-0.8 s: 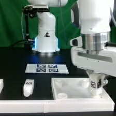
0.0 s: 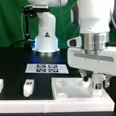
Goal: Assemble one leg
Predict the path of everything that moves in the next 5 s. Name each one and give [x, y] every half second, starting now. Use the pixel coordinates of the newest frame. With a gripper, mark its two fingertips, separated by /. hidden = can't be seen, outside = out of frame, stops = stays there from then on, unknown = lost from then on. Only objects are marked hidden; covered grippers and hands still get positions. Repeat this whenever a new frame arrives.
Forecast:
gripper: [89, 82]/[104, 86] [86, 82]/[106, 83] [87, 83]/[105, 83] [94, 81]/[101, 83] [96, 81]/[100, 84] [91, 81]/[106, 85] [88, 84]/[108, 85] [91, 85]/[104, 84] [93, 83]/[101, 85] [95, 83]/[99, 86] [89, 84]/[108, 87]

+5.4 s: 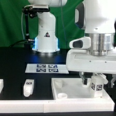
gripper: [88, 84]/[108, 86] [88, 86]/[108, 85] [93, 85]/[102, 86] [93, 83]/[99, 86] [93, 83]/[96, 87] [89, 82]/[100, 88] [88, 84]/[108, 87] [88, 87]/[106, 86] [92, 87]/[103, 87] [92, 85]/[101, 87] [94, 85]/[99, 88]

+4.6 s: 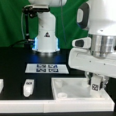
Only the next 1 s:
gripper: [93, 85]/[101, 87] [94, 85]/[99, 88] [95, 85]/[96, 88]

